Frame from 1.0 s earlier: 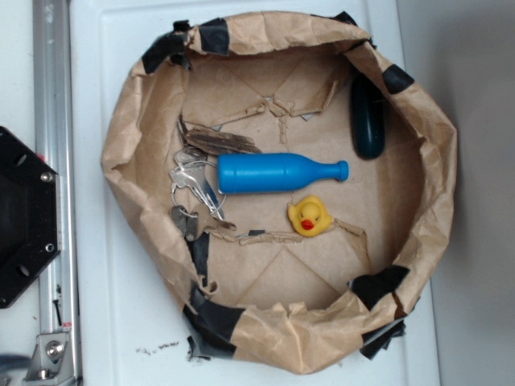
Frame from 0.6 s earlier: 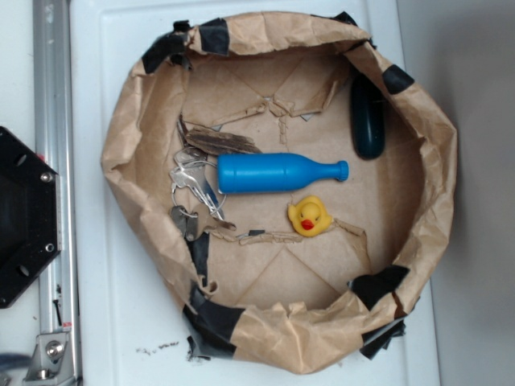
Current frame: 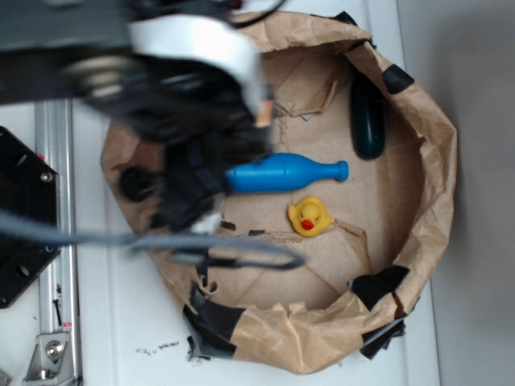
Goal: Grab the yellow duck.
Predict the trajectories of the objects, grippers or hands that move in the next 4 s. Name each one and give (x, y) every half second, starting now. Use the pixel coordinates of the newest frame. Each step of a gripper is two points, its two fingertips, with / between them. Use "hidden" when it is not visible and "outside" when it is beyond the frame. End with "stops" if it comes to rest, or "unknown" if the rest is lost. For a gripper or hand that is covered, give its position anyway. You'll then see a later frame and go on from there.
yellow rubber duck: (310, 216) (310, 216) hidden hidden (264, 160) hidden hidden hidden hidden
blue plastic bottle: (278, 173) (280, 172) (290, 169) (286, 154) hidden hidden (280, 87) (280, 87) hidden
robot's right gripper: (232, 101)/(216, 194) (335, 167)/(293, 233) (337, 224)/(290, 267) (317, 183)/(295, 210) (326, 167)/(310, 193) (300, 148)/(252, 196) (277, 142)/(232, 182) (275, 131)/(248, 159) (334, 165)/(308, 200)

